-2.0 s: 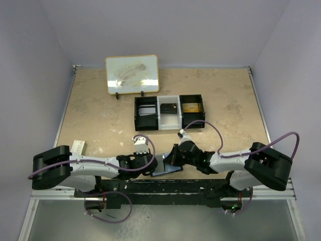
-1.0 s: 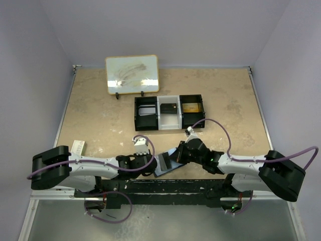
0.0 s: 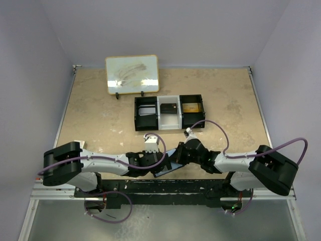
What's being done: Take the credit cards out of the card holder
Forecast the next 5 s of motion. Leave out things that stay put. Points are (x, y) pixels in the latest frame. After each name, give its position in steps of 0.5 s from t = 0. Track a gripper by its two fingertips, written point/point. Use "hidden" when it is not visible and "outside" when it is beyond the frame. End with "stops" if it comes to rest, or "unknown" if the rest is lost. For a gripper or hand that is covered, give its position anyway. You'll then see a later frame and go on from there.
black credit card: (166, 161) (166, 161) (168, 161) (171, 160) (172, 160) (172, 160) (172, 160) (173, 159) (173, 152) (170, 143) (167, 129)
robot's left gripper: (160, 163)/(161, 163) (160, 163)/(161, 163) (161, 163)/(161, 163) (162, 163)/(163, 163) (162, 163)/(163, 164) (162, 164)/(163, 164) (162, 164)/(163, 164) (162, 163)/(162, 163) (148, 160)/(158, 160) (136, 135)/(149, 135) (108, 124)/(122, 122)
robot's right gripper: (168, 159)/(168, 159) (168, 160)/(168, 160) (168, 159)/(170, 159) (166, 162)/(167, 162) (166, 162)/(167, 162) (166, 161)/(166, 161) (166, 160)/(167, 161) (168, 159)/(168, 159) (173, 151)/(173, 151) (171, 145)/(171, 145) (167, 128)/(167, 128)

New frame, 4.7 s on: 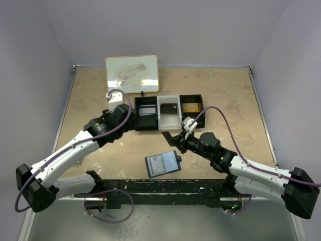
black credit card: (168, 139) (168, 121) (169, 112) hidden hidden hidden hidden hidden (169, 108) stops
robot's left gripper: (118, 124)/(132, 122) (106, 126)/(120, 124) (103, 125)/(118, 122) (103, 124)/(118, 122) (103, 124)/(118, 122) (104, 125)/(119, 122) (104, 125)/(119, 123) (105, 125)/(120, 123) (102, 124)/(117, 121) (96, 123)/(112, 120) (96, 124)/(112, 120)
robot's right gripper: (169, 139)/(169, 139) (172, 118)/(172, 118) (170, 110)/(170, 110) (168, 104)/(168, 104) (170, 104)/(170, 103) (170, 107)/(170, 103) (170, 110)/(171, 103) (169, 104)/(172, 96) (168, 104)/(177, 100) (159, 151)/(168, 148) (149, 157)/(159, 154)

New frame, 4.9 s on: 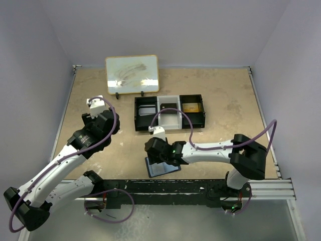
robot's left gripper: (96, 124)/(112, 120) (96, 124)/(112, 120) (96, 124)/(112, 120) (97, 124)/(113, 120) (97, 124)/(113, 120) (123, 137)/(134, 134) (142, 158)/(146, 156) (148, 164)/(152, 163) (151, 163)/(152, 162) (156, 158)/(158, 158) (160, 160)/(167, 159)
robot's right gripper: (150, 157)/(159, 154) (150, 161)/(160, 157) (151, 160)/(159, 158) (148, 161)/(159, 157) (150, 160)/(159, 157) (149, 157)/(157, 156) (148, 157)/(156, 156) (148, 157)/(156, 156) (148, 157)/(155, 156) (157, 150)/(169, 150) (170, 154)/(182, 155)

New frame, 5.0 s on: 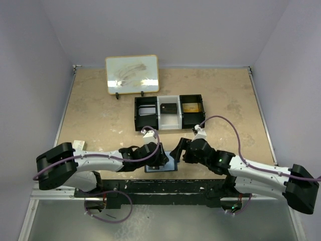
robot's left gripper: (161, 160)/(168, 159) (162, 159)/(169, 158) (152, 155)/(161, 154) (150, 155)/(162, 153) (155, 157)/(164, 156) (161, 160)/(166, 159) (162, 161)/(163, 160) (161, 160)/(161, 160) stops
robot's right gripper: (170, 154)/(182, 155) (174, 154)/(181, 156) (169, 156)/(172, 156) (170, 160)/(172, 160) (171, 160)/(173, 160) (171, 160)/(173, 160) (171, 160)/(173, 160) (171, 160)/(173, 160) (170, 158)/(174, 159) (166, 158)/(169, 158) (165, 157)/(167, 157)

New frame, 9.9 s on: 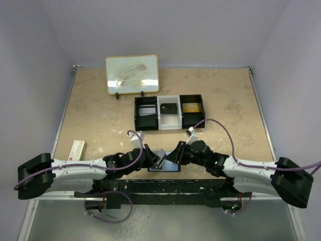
robot's left gripper: (159, 157)/(160, 157) (159, 161)/(159, 161) (160, 160)/(161, 160) (159, 162)/(160, 161) (152, 160)/(157, 158) (154, 159)/(159, 158) (159, 161)/(161, 161) (162, 161)/(162, 161) (158, 160)/(160, 160) stops
robot's right gripper: (166, 157)/(169, 158) (166, 163)/(171, 165) (163, 162)/(166, 164) (165, 162)/(165, 162) (165, 162)/(165, 162) (167, 164)/(167, 164) (168, 164)/(168, 164) (166, 163)/(167, 164) (164, 162)/(164, 162) stops

